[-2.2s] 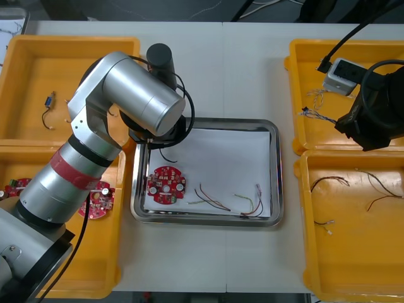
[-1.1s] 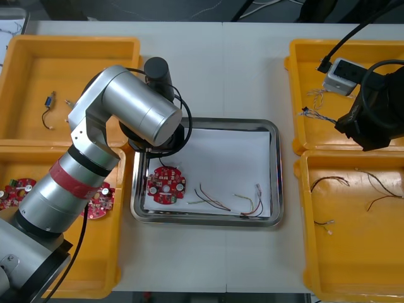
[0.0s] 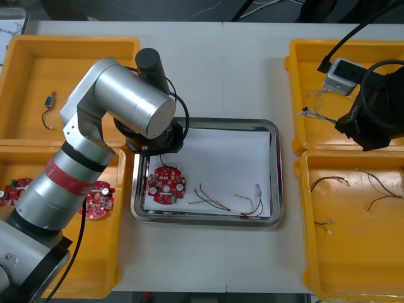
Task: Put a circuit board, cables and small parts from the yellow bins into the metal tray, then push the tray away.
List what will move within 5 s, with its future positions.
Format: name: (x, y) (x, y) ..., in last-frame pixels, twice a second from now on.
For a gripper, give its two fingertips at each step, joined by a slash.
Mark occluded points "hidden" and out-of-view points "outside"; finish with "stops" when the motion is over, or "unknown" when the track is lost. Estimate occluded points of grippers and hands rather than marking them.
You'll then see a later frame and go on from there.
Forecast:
twisted grey-white cable bundle: (328, 120) (328, 120) (328, 120) (328, 121) (326, 122) (292, 136) (252, 133) (234, 139) (231, 144) (233, 146) (234, 147)
robot's left gripper: (169, 148)/(157, 149) (165, 121)/(148, 124) (127, 92)/(107, 99) (66, 95)/(45, 98) (48, 105)/(27, 110) (42, 94)/(21, 98) (41, 92)/(20, 96) (41, 82)/(21, 86) (53, 89)/(35, 91) (68, 97)/(50, 97) (57, 95)/(40, 97)
robot's right gripper: (337, 128)/(338, 128) (337, 128)/(338, 128) (337, 129)/(338, 128) (337, 129)/(338, 128) (333, 131)/(334, 131) (298, 142)/(298, 141) (255, 137)/(256, 137) (231, 140)/(231, 140) (233, 147)/(233, 147) (234, 153)/(235, 143) (233, 159)/(234, 141)

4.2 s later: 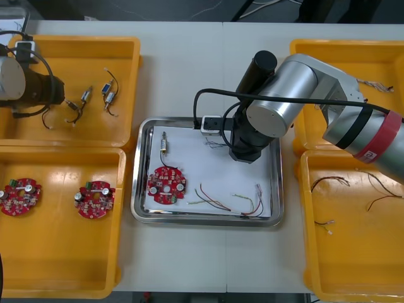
blue solenoid with black lead: (49, 107) (49, 107) (49, 107) (49, 107) (50, 107) (44, 106) (51, 107) (106, 108) (153, 125) (167, 136) (174, 144)
robot's left gripper: (62, 94)/(44, 95) (65, 96)/(47, 96) (57, 100)/(39, 102) (53, 101)/(43, 102) (51, 101)/(46, 102) (45, 98)/(38, 98) (49, 101)/(42, 101) (110, 99)/(103, 100) (164, 118)/(157, 118) (186, 131)/(180, 131) (180, 134)/(174, 134)
robot's right gripper: (235, 147)/(235, 147) (233, 158)/(235, 140) (237, 160)/(238, 142) (249, 140)/(252, 122) (278, 117)/(289, 102) (290, 91)/(310, 82) (321, 88)/(343, 88) (364, 115)/(387, 117) (400, 139)/outside (401, 145)/outside (401, 146)/outside

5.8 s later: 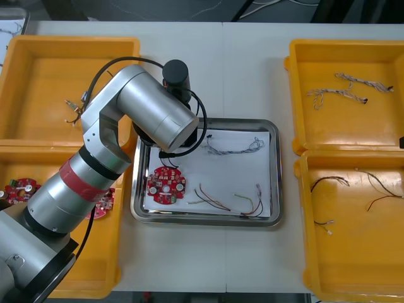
robot's left gripper: (177, 139)/(171, 139) (177, 143)/(172, 143) (177, 144)/(171, 144) (181, 145)/(168, 144) (177, 147)/(163, 148) (153, 118)/(137, 120) (93, 92)/(77, 93) (73, 113)/(57, 118) (77, 126)/(61, 129) stops
robot's right gripper: (401, 146)/outside (401, 146)/outside (401, 146)/outside (401, 146)/outside (401, 146)/outside (401, 146)/outside (401, 146)/outside (400, 150)/outside (362, 172)/(385, 169) (334, 193)/(354, 182) (312, 209)/(326, 190)

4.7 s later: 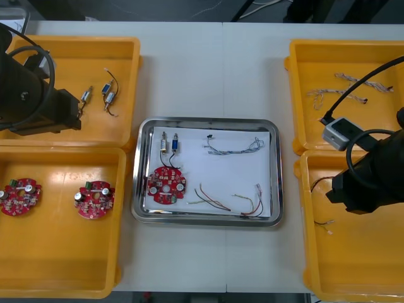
silver solenoid with black lead: (165, 149) (165, 149) (165, 149) (165, 149) (165, 149) (165, 149) (165, 149) (165, 149) (165, 146) (165, 141) (169, 128)
blue solenoid with black lead: (174, 148) (174, 148) (174, 148) (174, 148) (174, 148) (174, 148) (174, 148) (174, 148) (174, 145) (175, 139) (179, 127)
twisted grey-white cable bundle: (235, 148) (235, 148) (235, 148) (235, 148) (235, 148) (235, 148) (235, 148) (235, 147) (234, 145) (234, 138) (237, 126)
metal tray with white liner: (207, 172) (207, 172) (207, 172) (207, 172) (207, 172) (207, 172) (207, 172) (207, 171) (207, 169) (208, 162) (210, 149)
round red circuit board: (166, 185) (166, 185) (166, 185) (166, 185) (166, 185) (166, 185) (166, 185) (166, 185) (166, 183) (168, 177) (171, 163)
red, black and yellow wire harness: (229, 203) (229, 203) (229, 203) hidden (229, 203) (229, 203) (229, 203) (229, 203) (229, 200) (230, 193) (232, 180)
robot's right gripper: (328, 199)/(347, 185) (289, 211)/(301, 190) (239, 207)/(247, 185) (213, 207)/(217, 185) (210, 219)/(212, 197) (209, 227)/(209, 204) (209, 228)/(210, 206) (212, 227)/(212, 212) (211, 223)/(212, 217) (212, 215)/(213, 209) (216, 198)/(217, 192)

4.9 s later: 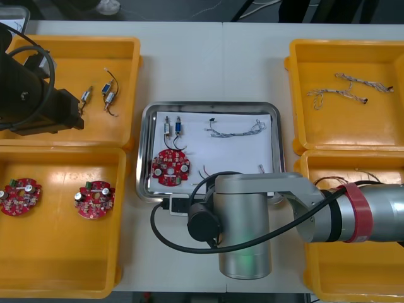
silver solenoid with black lead: (168, 132) (172, 111) (172, 97) (176, 88) (179, 79) (177, 71) (175, 63) (175, 57) (177, 52) (179, 47) (181, 43)
blue solenoid with black lead: (178, 131) (181, 110) (181, 97) (185, 87) (188, 78) (185, 70) (184, 62) (184, 57) (187, 51) (189, 47) (190, 43)
twisted grey-white cable bundle: (237, 129) (239, 113) (238, 101) (241, 91) (242, 81) (239, 72) (237, 64) (237, 58) (239, 52) (240, 48) (241, 45)
metal tray with white liner: (210, 153) (210, 132) (209, 117) (213, 107) (215, 97) (213, 89) (211, 81) (213, 74) (215, 68) (216, 63) (217, 59)
round red circuit board: (170, 167) (172, 145) (170, 129) (175, 119) (179, 109) (177, 101) (176, 93) (177, 87) (180, 81) (182, 76) (183, 71)
red, black and yellow wire harness: (232, 184) (231, 164) (229, 150) (233, 139) (235, 129) (233, 119) (232, 110) (232, 104) (235, 97) (236, 91) (236, 87)
robot's right gripper: (216, 203)/(216, 197) (213, 180)/(214, 175) (210, 165)/(211, 160) (215, 152)/(215, 147) (217, 142)/(217, 137) (215, 130)/(216, 126) (215, 122)/(215, 118) (216, 115)/(216, 110) (219, 107)/(220, 103) (221, 98)/(221, 94) (220, 98)/(220, 94)

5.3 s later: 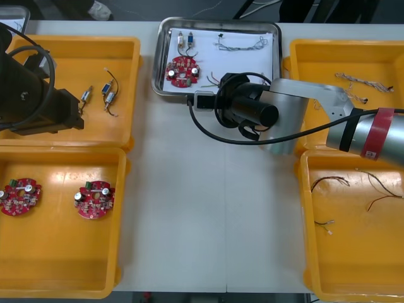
robot's right gripper: (218, 105)/(219, 87) (210, 113)/(210, 94) (217, 137)/(218, 117) (234, 153)/(238, 131) (284, 156)/(294, 133) (320, 158)/(339, 141) (368, 174)/(393, 167) (402, 191)/outside outside outside outside

